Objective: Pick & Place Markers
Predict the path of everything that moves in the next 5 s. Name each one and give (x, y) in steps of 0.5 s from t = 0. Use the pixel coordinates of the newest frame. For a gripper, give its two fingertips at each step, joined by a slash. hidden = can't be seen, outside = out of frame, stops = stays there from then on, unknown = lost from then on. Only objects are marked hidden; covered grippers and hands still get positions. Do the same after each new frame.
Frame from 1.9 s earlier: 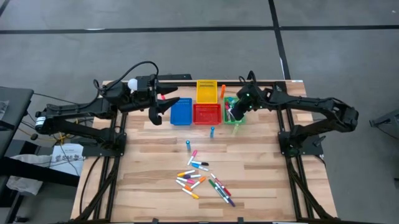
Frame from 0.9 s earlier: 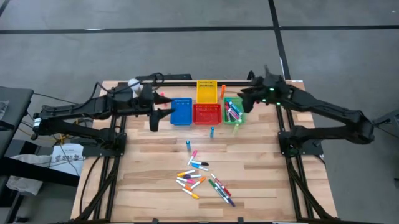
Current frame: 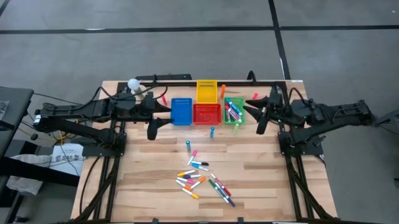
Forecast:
robot's left gripper: (173, 111)/(174, 120) (172, 117)/(172, 126) (169, 116)/(171, 125) (166, 102)/(169, 111) (156, 91)/(161, 100) (159, 66)/(164, 74) (165, 67)/(169, 74) (159, 87)/(162, 94) (158, 98)/(161, 104) (164, 120)/(164, 128) (170, 134)/(168, 142)
robot's right gripper: (243, 106)/(245, 102) (238, 128)/(239, 123) (234, 133)/(235, 128) (233, 129)/(234, 124) (234, 131)/(235, 126) (254, 108)/(256, 102) (258, 95)/(262, 91) (244, 106)/(247, 102) (239, 109)/(242, 106) (239, 114)/(242, 110) (239, 114)/(242, 110)

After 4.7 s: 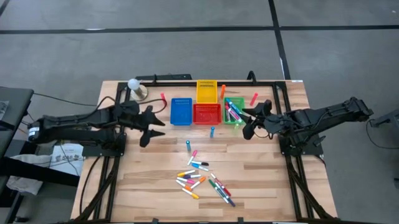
blue marker: (188, 146) (188, 146) (188, 146) (188, 146) (188, 146) (188, 146) (189, 145) (188, 137) (189, 116) (195, 110) (198, 110)
robot's left gripper: (166, 126)/(165, 134) (175, 137)/(174, 145) (181, 139)/(180, 147) (186, 140)/(186, 148) (190, 140)/(189, 148) (191, 138)/(191, 146) (191, 141)/(191, 144) (191, 135)/(191, 138) (186, 109)/(187, 112) (197, 105)/(198, 108) (201, 106)/(202, 109)

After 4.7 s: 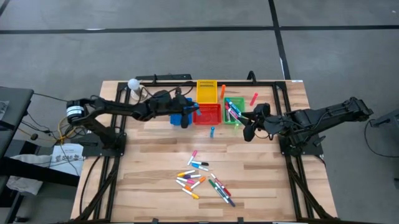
robot's left gripper: (199, 105)/(199, 108) (201, 109)/(201, 111) (202, 108)/(202, 111) (201, 109)/(202, 111) (201, 110)/(202, 114) (201, 108)/(202, 114) (199, 101)/(201, 108) (190, 108)/(192, 114) (200, 109)/(201, 115) (202, 107)/(203, 112) (190, 109)/(191, 113)

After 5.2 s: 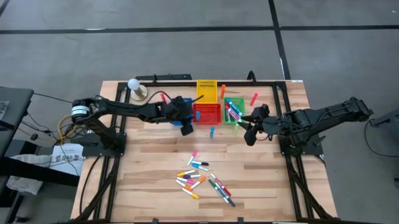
blue marker: (198, 116) (206, 116) stops
blue marker: (212, 133) (212, 133) (212, 133) (212, 133) (212, 133) (212, 133) (212, 133) (212, 133) (212, 132) (208, 118) (203, 113)
robot's left gripper: (193, 113)/(195, 117) (202, 110)/(203, 113) (203, 125)/(203, 128) (206, 129)/(206, 136) (210, 130)/(210, 138) (211, 127)/(211, 135) (214, 125)/(215, 133) (214, 126)/(215, 133) (216, 130)/(216, 132) (212, 119)/(213, 121) (201, 107)/(202, 109)

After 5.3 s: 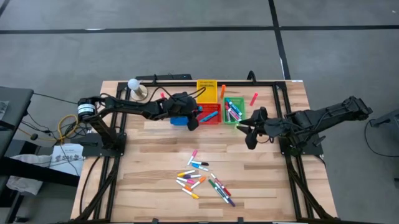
robot's left gripper: (202, 109)/(202, 112) (202, 110)/(204, 115) (200, 114)/(201, 120) (200, 123)/(199, 128) (202, 125)/(201, 128) (203, 120)/(203, 121) (200, 122)/(200, 122) (201, 124)/(201, 124) (204, 122)/(204, 122) (200, 125)/(200, 125) (203, 127)/(203, 127)

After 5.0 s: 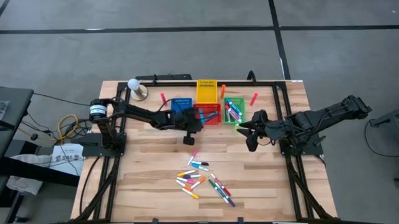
robot's left gripper: (203, 127)/(203, 127) (207, 116)/(207, 116) (200, 104)/(200, 104) (174, 102)/(175, 104) (162, 95)/(166, 99) (159, 93)/(164, 97) (159, 92)/(164, 96) (165, 103)/(168, 107) (153, 101)/(158, 105) (155, 99)/(159, 102) (158, 99)/(162, 103)
robot's right gripper: (237, 130)/(239, 125) (237, 130)/(239, 125) (237, 129)/(239, 125) (238, 124)/(241, 120) (239, 117)/(242, 113) (238, 117)/(242, 113) (238, 116)/(241, 113) (238, 110)/(241, 106) (240, 98)/(244, 93) (241, 91)/(245, 87) (241, 91)/(245, 87)

